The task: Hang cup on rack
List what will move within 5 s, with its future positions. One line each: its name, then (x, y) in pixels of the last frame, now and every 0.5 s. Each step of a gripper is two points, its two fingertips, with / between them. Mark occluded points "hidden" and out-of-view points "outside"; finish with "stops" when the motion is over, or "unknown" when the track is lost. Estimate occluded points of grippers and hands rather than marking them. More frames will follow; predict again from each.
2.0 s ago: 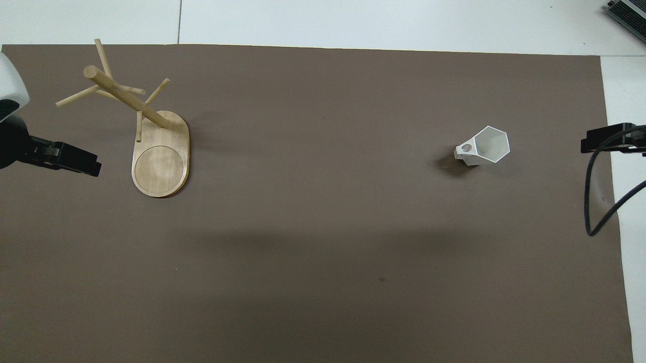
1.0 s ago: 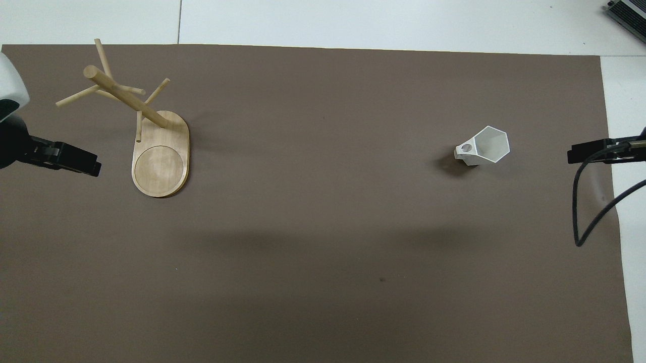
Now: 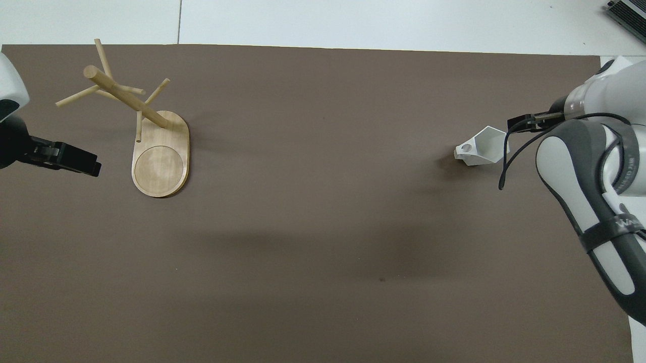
white hexagonal cup: (484, 146) (484, 146) (484, 146) (484, 146) (476, 140) (441, 122) (405, 115) (279, 137) (211, 154) (202, 158) (199, 159)
robot's left gripper: (93, 168)/(40, 160) (93, 168)/(40, 160) (93, 168)/(40, 160) (95, 167)/(41, 159) (92, 164)/(37, 160) (85, 159)/(30, 157) (98, 148)/(45, 160) (127, 121)/(90, 159) (145, 100)/(131, 155) (150, 111)/(149, 164) (163, 135)/(163, 185)
robot's right gripper: (549, 124)/(508, 128) (526, 133)/(489, 135) (523, 138)/(487, 139) (503, 140)/(487, 139) (486, 137)/(484, 137) (471, 115)/(468, 115) (381, 118)/(379, 118) (301, 136)/(298, 136) (236, 155)/(233, 154) (224, 161)/(221, 160) (225, 160)/(222, 160)

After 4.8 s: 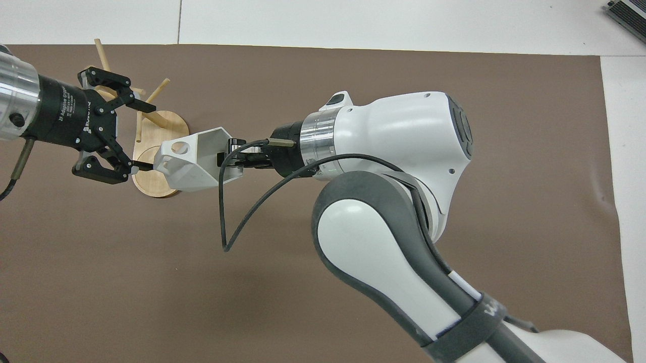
white hexagonal cup: (199, 159) (200, 159) (202, 157) (204, 155) (207, 153) (209, 152) (208, 151) (208, 148) (209, 143) (203, 133) (190, 118)
robot's left gripper: (152, 122)/(153, 173) (169, 147)/(169, 196) (178, 147)/(182, 195) (181, 143)/(186, 191) (192, 142)/(198, 191) (198, 146)/(203, 183) (197, 147)/(203, 183) (195, 144)/(202, 179) (195, 144)/(201, 178) (183, 128)/(195, 160) (170, 121)/(188, 147)
robot's right gripper: (224, 160)/(222, 160) (225, 160)/(223, 159) (227, 158)/(224, 158) (230, 156)/(227, 155) (231, 154)/(228, 154) (233, 154)/(230, 153) (232, 154)/(229, 154) (243, 140)/(231, 137) (288, 120)/(251, 105) (402, 87)/(365, 78) (503, 98)/(459, 97)

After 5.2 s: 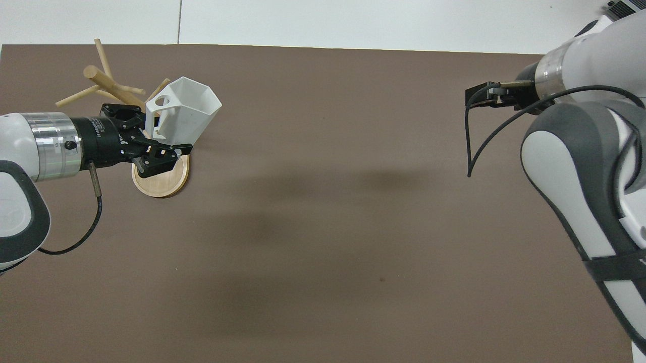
white hexagonal cup: (184, 112) (183, 114) (175, 107) (163, 100) (147, 96) stops
robot's left gripper: (167, 122)/(186, 145) (166, 126)/(187, 144) (161, 121)/(183, 135) (149, 116)/(173, 127) (142, 116)/(165, 122) (138, 118)/(162, 123) (121, 120)/(153, 136) (113, 113)/(134, 151) (102, 104)/(96, 152) (94, 105)/(59, 137) (66, 135)/(11, 145)
robot's right gripper: (531, 112)/(485, 111) (634, 144)/(580, 138) (643, 147)/(589, 140) outside/(594, 119) outside/(602, 120) outside/(610, 123) outside/(594, 125) stops

